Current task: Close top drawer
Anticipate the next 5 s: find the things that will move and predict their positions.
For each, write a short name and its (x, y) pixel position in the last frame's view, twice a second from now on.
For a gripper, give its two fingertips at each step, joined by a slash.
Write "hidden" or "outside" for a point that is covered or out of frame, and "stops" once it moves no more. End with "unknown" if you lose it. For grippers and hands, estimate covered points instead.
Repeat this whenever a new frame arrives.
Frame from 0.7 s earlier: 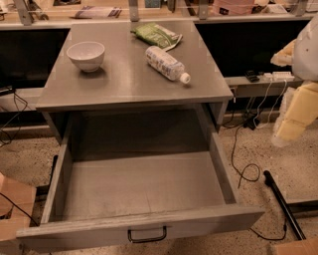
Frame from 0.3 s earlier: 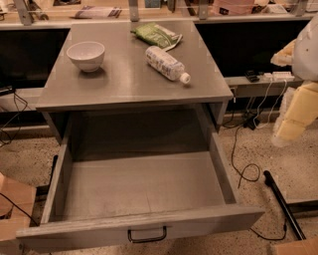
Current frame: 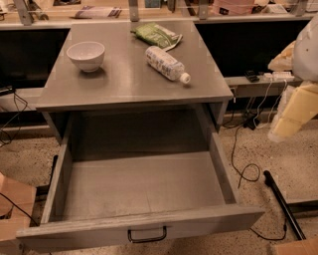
gray top drawer with black handle: (141, 178) (141, 178) (141, 178) (141, 178) (141, 178) (141, 178) (141, 178) (142, 166) (141, 159) (140, 153) (140, 148)
robot gripper with yellow fingers: (269, 67)/(273, 138) (256, 119)/(259, 145) (247, 190)/(250, 201) (242, 201)/(245, 212) (224, 226)/(227, 235) (203, 251)/(206, 253) (191, 252)/(194, 253) (193, 236)/(197, 242) (192, 230)/(196, 236) (189, 226)/(193, 232) (187, 217)/(190, 223)

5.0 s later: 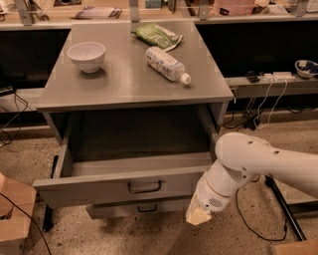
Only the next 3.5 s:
gray top drawer with black handle: (140, 148) (140, 143) (139, 138) (139, 133) (138, 129) (138, 124) (138, 121) (138, 120)
robot gripper with yellow fingers: (187, 217)/(190, 223) (186, 201)/(189, 207) (184, 185)/(187, 190) (183, 174)/(186, 179) (180, 171)/(183, 176) (180, 165)/(183, 170) (180, 157)/(182, 162) (179, 148)/(182, 152)

